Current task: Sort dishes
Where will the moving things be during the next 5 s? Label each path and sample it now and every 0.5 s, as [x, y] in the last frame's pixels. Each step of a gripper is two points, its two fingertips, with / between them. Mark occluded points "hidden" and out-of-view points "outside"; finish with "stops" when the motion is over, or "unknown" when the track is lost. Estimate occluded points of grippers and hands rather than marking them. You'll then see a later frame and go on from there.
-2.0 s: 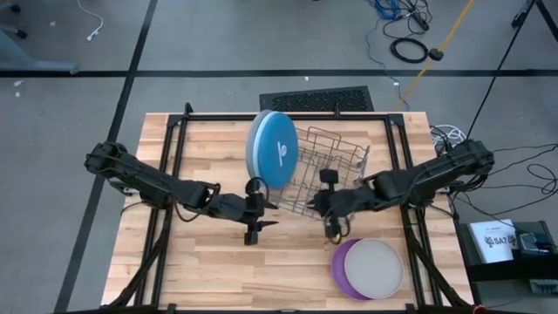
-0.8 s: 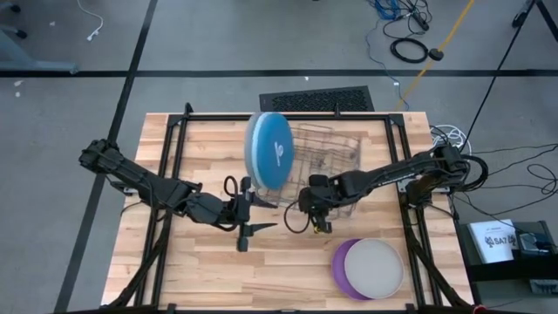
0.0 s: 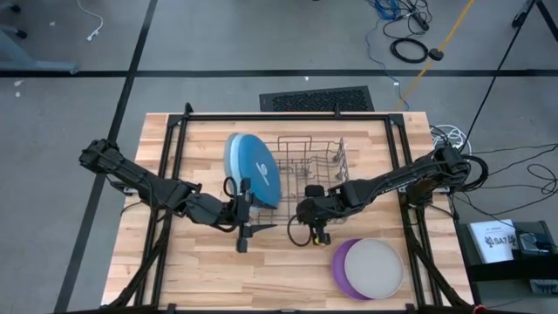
off-white plate: [374, 269] [374, 269] [374, 269] [374, 269] [374, 269] [374, 269] [375, 269] [376, 266] [366, 264] [349, 259] [323, 236]
robot's left gripper: [277, 209]/[277, 225] [276, 211]/[276, 228] [277, 211]/[276, 227] [277, 211]/[276, 227] [275, 214]/[274, 230] [276, 222]/[275, 238] [274, 227]/[273, 242] [275, 225]/[274, 241] [275, 225]/[274, 241] [276, 224]/[275, 240] [279, 220]/[279, 237]
robot's right gripper: [304, 223]/[304, 223] [299, 227]/[299, 224] [298, 229]/[297, 219] [300, 228]/[298, 216] [349, 250]/[347, 236] [370, 293]/[369, 278] [381, 303]/[380, 292] [379, 296]/[379, 293] [377, 294]/[377, 294] [361, 290]/[361, 289] [338, 274]/[338, 274]

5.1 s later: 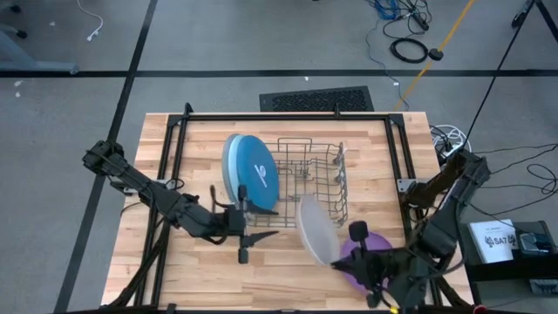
off-white plate: [317, 230] [296, 214] [294, 203] [297, 193] [300, 186] [302, 186] [296, 199] [292, 192] [293, 189] [298, 179] [303, 171]
robot's left gripper: [279, 215]/[279, 232] [258, 198]/[262, 216] [245, 188]/[251, 205] [254, 172]/[260, 187] [267, 154]/[269, 170] [276, 166]/[270, 180] [280, 180]/[273, 193] [277, 187]/[270, 198] [273, 196]/[272, 196] [278, 191]/[278, 191] [291, 183]/[291, 183]
robot's right gripper: [332, 266]/[332, 266] [307, 247]/[307, 247] [301, 218]/[301, 218] [310, 212]/[310, 212] [317, 213]/[317, 213] [320, 211]/[320, 211] [316, 218]/[316, 218] [313, 211]/[313, 211] [314, 211]/[314, 211] [325, 199]/[322, 189] [337, 186]/[335, 175]

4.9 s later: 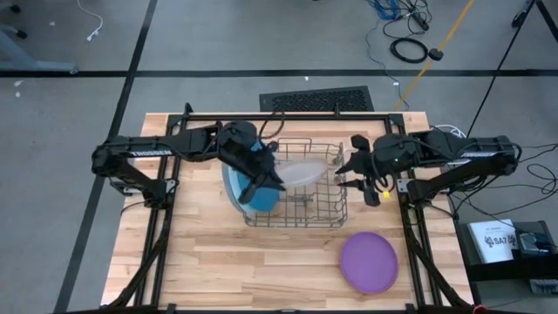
off-white plate: [300, 173] [313, 163] [316, 158] [301, 162] [298, 167] [298, 171] [298, 176] stops
robot's left gripper: [285, 187]/[285, 187] [310, 179]/[310, 179] [316, 170]/[316, 170] [300, 162]/[300, 162] [304, 172]/[304, 172] [303, 174]/[303, 174] [304, 178]/[304, 178] [304, 177]/[305, 178] [304, 178]/[307, 179] [297, 171]/[301, 175] [270, 163]/[273, 169]
robot's right gripper: [337, 187]/[335, 176] [339, 172]/[340, 161] [342, 182]/[344, 171] [340, 192]/[343, 180] [338, 192]/[341, 181] [338, 192]/[341, 181] [338, 193]/[341, 181] [338, 193]/[341, 181] [338, 193]/[341, 181] [329, 191]/[329, 187] [310, 182]/[310, 182]

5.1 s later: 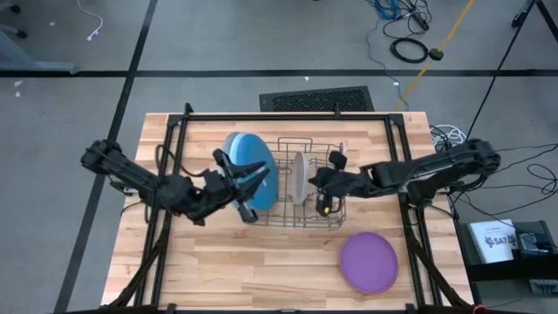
purple plate: [369, 263] [369, 263] [369, 263] [369, 263] [369, 263] [369, 263] [369, 263] [369, 263] [362, 259] [353, 248] [337, 219]
robot's left gripper: [266, 162]/[269, 168] [263, 165]/[266, 171] [263, 166]/[267, 173] [263, 168]/[267, 175] [265, 171]/[269, 178] [266, 171]/[269, 178] [269, 175]/[272, 182] [270, 176]/[273, 183] [270, 177]/[273, 184] [270, 177]/[273, 184] [271, 172]/[274, 179]
robot's right gripper: [309, 181]/[309, 181] [307, 177]/[307, 177] [297, 178]/[297, 178] [297, 183]/[297, 183] [332, 207]/[332, 207] [365, 237]/[366, 233] [365, 237]/[365, 226] [361, 234]/[361, 228] [361, 232]/[361, 232] [358, 220]/[358, 220] [342, 188]/[342, 188]

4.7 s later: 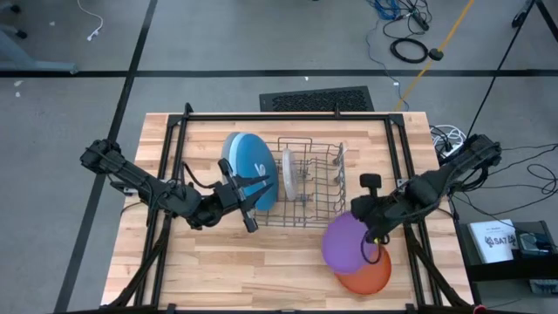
purple plate: [350, 242] [328, 203] [310, 172] [308, 174] [305, 173] [302, 170] [303, 181] [303, 195] [296, 206] [294, 196] [299, 175]
robot's left gripper: [270, 176]/[273, 182] [271, 167]/[276, 176] [275, 157]/[284, 173] [282, 162]/[288, 178] [287, 172]/[290, 189] [283, 159]/[289, 172] [284, 161]/[284, 162] [292, 179]/[292, 181] [289, 186]/[289, 188] [288, 169]/[288, 170] [290, 155]/[289, 156]
robot's right gripper: [353, 211]/[353, 211] [337, 172]/[337, 172] [333, 155]/[333, 155] [331, 154]/[331, 154] [330, 153]/[330, 153] [329, 154]/[329, 154] [326, 169]/[327, 168] [324, 212]/[326, 195] [334, 228]/[332, 212] [324, 205]/[324, 195] [329, 208]/[329, 203]

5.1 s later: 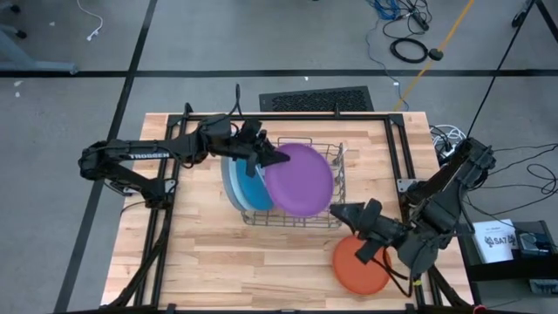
purple plate: [299, 180] [297, 177] [294, 175] [292, 174] [293, 177] [294, 179] [295, 185] [296, 186] [296, 188] [301, 192] [301, 190]
robot's left gripper: [289, 155]/[289, 156] [289, 156]/[289, 157] [290, 153]/[290, 154] [290, 155]/[289, 158] [291, 158]/[291, 159] [291, 159]/[291, 160] [293, 168]/[292, 169] [295, 162]/[294, 167] [291, 158]/[290, 164] [287, 159]/[286, 166] [283, 152]/[282, 160]
robot's right gripper: [331, 210]/[330, 206] [327, 197]/[325, 195] [319, 195]/[319, 195] [322, 193]/[322, 193] [322, 198]/[322, 198] [319, 198]/[315, 197] [315, 189]/[314, 189] [317, 194]/[316, 194] [319, 197]/[318, 196] [320, 201]/[320, 201] [321, 202]/[321, 202]

